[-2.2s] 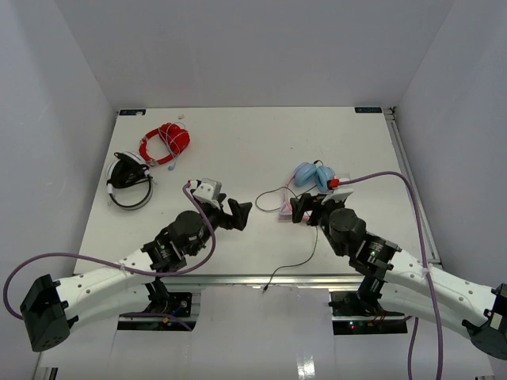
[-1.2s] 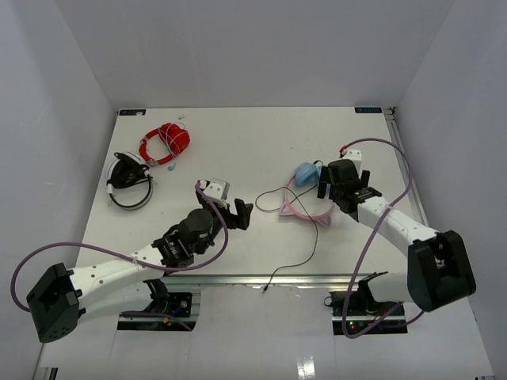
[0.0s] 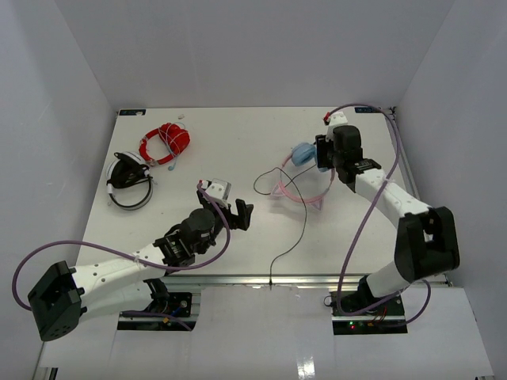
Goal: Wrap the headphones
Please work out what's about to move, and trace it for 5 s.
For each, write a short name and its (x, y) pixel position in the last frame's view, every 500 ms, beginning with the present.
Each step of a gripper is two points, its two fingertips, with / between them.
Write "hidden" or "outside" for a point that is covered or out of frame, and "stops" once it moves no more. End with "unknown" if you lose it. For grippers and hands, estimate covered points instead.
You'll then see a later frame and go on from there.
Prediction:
pink and blue cat-ear headphones: (304, 174) (299, 153) (303, 149) (295, 149) (290, 155) (291, 158) (296, 162) (298, 166) (294, 170) (280, 171) (253, 165)
robot's left gripper: (227, 196)/(252, 204) (226, 196)/(251, 204) (226, 196)/(251, 203) (225, 196)/(249, 204) (225, 195)/(248, 205) (238, 198)/(250, 195) (255, 184)/(265, 180) (266, 184)/(276, 180) (267, 182)/(272, 181) (253, 179)/(258, 177) (218, 168)/(223, 167)
robot's right gripper: (319, 156)/(331, 153) (313, 128)/(327, 120) (312, 131)/(325, 123) (309, 128)/(325, 122) (303, 149)/(319, 145) (315, 147)/(329, 151) (322, 159)/(335, 165) (324, 161)/(337, 167) (321, 168)/(333, 174) (303, 168)/(326, 175) (287, 189)/(310, 181)

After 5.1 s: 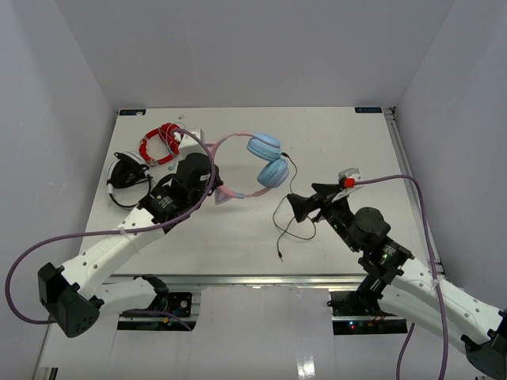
pink and blue cat-ear headphones: (250, 165) (244, 166) (239, 169) (239, 173) (240, 174) (240, 173) (246, 192) (253, 218) (251, 233) (248, 238) (250, 243)
robot's left gripper: (213, 168)/(217, 167) (203, 174)/(208, 174) (197, 165)/(201, 165) (202, 170)/(206, 170) (203, 170)/(207, 170) (204, 170)/(207, 170) (209, 175)/(212, 176) (228, 197)/(230, 199) (227, 210)/(229, 212) (225, 215)/(227, 217) (235, 220)/(237, 222)
robot's right gripper: (288, 194)/(311, 184) (282, 208)/(304, 192) (281, 222)/(299, 201) (271, 224)/(285, 200) (262, 220)/(271, 201) (262, 215)/(262, 215) (265, 209)/(265, 209) (259, 210)/(259, 210) (257, 204)/(257, 204) (252, 192)/(252, 192) (245, 194)/(245, 194)

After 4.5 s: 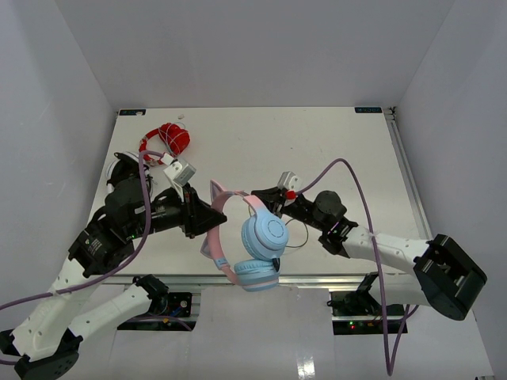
pink and blue cat-ear headphones: (248, 238) (250, 243) (254, 240) (253, 227) (249, 217) (246, 210) (241, 195) (238, 182) (238, 174) (242, 171) (244, 174)
robot's left gripper: (225, 215)/(227, 217) (235, 220)/(237, 222) (231, 219)/(234, 221) (225, 214)/(229, 215) (214, 209)/(217, 210) (211, 203)/(215, 203) (205, 198)/(209, 198) (203, 180)/(207, 180) (201, 178)/(205, 178) (206, 177)/(210, 176) (206, 184)/(210, 183)
robot's right gripper: (252, 192)/(252, 192) (245, 194)/(245, 194) (250, 165)/(250, 165) (257, 178)/(257, 178) (257, 195)/(257, 195) (247, 209)/(247, 207) (244, 224)/(243, 220) (251, 236)/(250, 234) (254, 231)/(254, 231) (258, 217)/(258, 217) (259, 208)/(264, 203)

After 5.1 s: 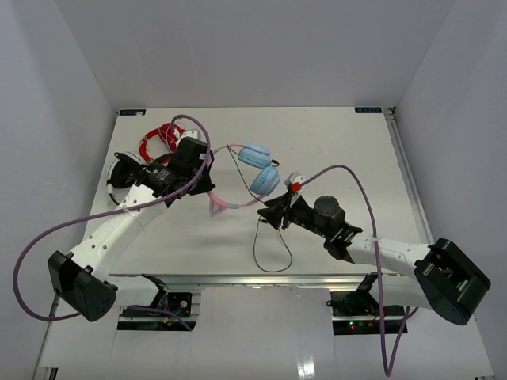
pink and blue cat-ear headphones: (244, 176) (246, 170) (245, 168) (245, 165) (237, 162) (224, 156) (219, 152) (231, 182) (246, 210) (257, 215) (259, 215)
robot's left gripper: (206, 184)/(210, 183) (207, 179)/(211, 178) (207, 176)/(210, 175) (206, 175)/(210, 174) (196, 168)/(200, 167) (178, 165)/(183, 164) (172, 163)/(176, 161) (188, 171)/(192, 171) (205, 214)/(208, 215) (231, 208)/(233, 210) (237, 202)/(239, 203)
robot's right gripper: (258, 210)/(263, 203) (251, 223)/(259, 209) (249, 237)/(256, 224) (239, 246)/(244, 236) (257, 241)/(257, 241) (268, 243)/(268, 243) (267, 245)/(267, 245) (270, 243)/(270, 243) (271, 192)/(271, 192) (252, 171)/(252, 171) (251, 175)/(251, 175)

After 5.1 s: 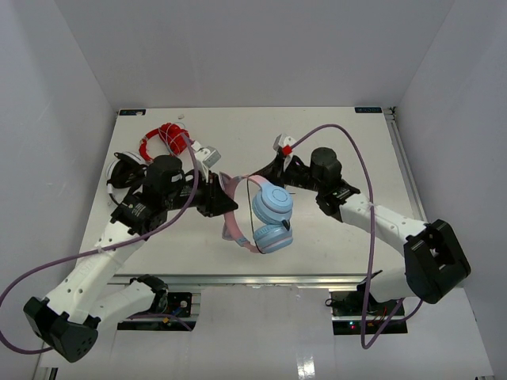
pink and blue cat-ear headphones: (259, 215) (269, 216) (265, 211) (255, 201) (248, 184) (243, 169) (240, 174) (239, 177) (243, 180) (252, 198) (256, 211)
robot's left gripper: (236, 204)/(238, 206) (247, 215)/(250, 217) (226, 206)/(229, 207) (221, 197)/(225, 197) (213, 188)/(217, 188) (210, 182)/(213, 182) (208, 188)/(212, 187) (208, 191)/(212, 190) (213, 194)/(217, 194) (224, 204)/(227, 204) (226, 213)/(229, 214)
robot's right gripper: (252, 174)/(252, 174) (262, 164)/(262, 164) (266, 175)/(266, 175) (263, 198)/(264, 198) (254, 217)/(254, 216) (258, 223)/(259, 223) (264, 213)/(264, 213) (264, 212)/(265, 211) (261, 213)/(261, 213) (269, 194)/(269, 194) (271, 193)/(273, 192)

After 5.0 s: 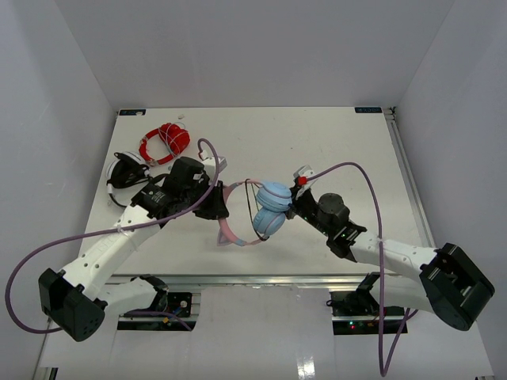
pink and blue cat-ear headphones: (256, 211) (257, 221) (257, 221) (260, 176) (261, 174) (263, 171) (264, 168) (264, 165) (259, 161) (245, 152) (237, 147)
robot's left gripper: (226, 213)/(229, 214) (228, 220)/(230, 221) (224, 219)/(227, 220) (226, 182)/(229, 182) (226, 181)/(230, 181) (230, 181)/(234, 181) (231, 178)/(234, 178) (233, 177)/(237, 177) (230, 175)/(233, 174) (209, 162)/(213, 162) (203, 162)/(206, 161)
robot's right gripper: (271, 193)/(273, 192) (271, 188)/(274, 187) (278, 191)/(283, 190) (280, 228)/(287, 221) (271, 240)/(277, 225) (265, 248)/(270, 233) (257, 243)/(262, 229) (251, 240)/(254, 227) (258, 241)/(258, 241) (268, 242)/(269, 241) (275, 221)/(275, 220)

